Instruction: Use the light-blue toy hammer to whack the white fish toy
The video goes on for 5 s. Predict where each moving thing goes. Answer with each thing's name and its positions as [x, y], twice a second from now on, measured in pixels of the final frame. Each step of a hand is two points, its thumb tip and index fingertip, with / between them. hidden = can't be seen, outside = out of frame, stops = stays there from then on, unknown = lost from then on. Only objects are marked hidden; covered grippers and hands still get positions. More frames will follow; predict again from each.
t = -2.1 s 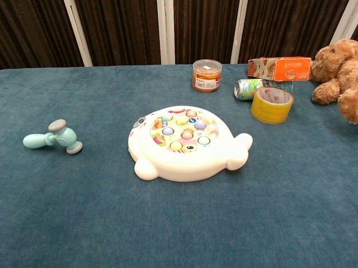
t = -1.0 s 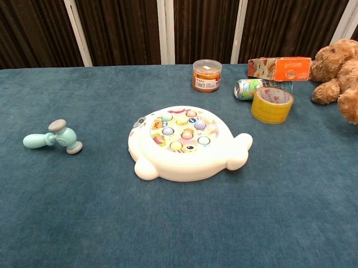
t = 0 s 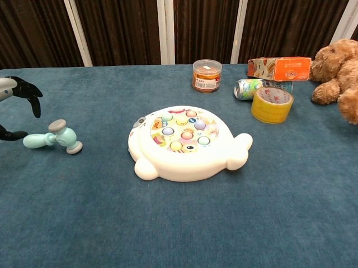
light-blue toy hammer: [55, 137] [55, 137] [55, 137] [55, 138] [55, 135] [55, 126] [76, 109] [124, 83] [156, 87] [149, 93] [145, 98]
five-fingered robot hand: [26, 133]/[37, 116] [43, 138]/[52, 123] [54, 141]/[60, 126] [55, 143]/[60, 128] [56, 140]/[58, 127] [58, 131]/[55, 121] [79, 114]/[76, 105] [128, 88]/[124, 79] [161, 92]/[156, 83] [155, 98]/[150, 89] [150, 103]/[146, 93]

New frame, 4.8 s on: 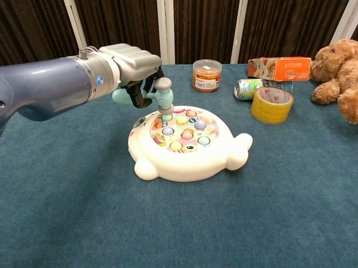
light-blue toy hammer: [145, 96] [145, 102] [156, 94] [161, 102] [153, 104] [123, 97] [77, 105] [55, 128] [65, 142] [70, 147] [70, 147]
five-fingered robot hand: [150, 101]/[147, 91] [149, 107]/[145, 97] [160, 98]/[155, 88] [165, 107]/[161, 97] [157, 109]/[153, 99] [127, 102]/[123, 92] [79, 111]/[77, 100] [56, 134]/[54, 123] [67, 147]/[65, 136] [66, 159]/[74, 135] [58, 159]/[81, 114]

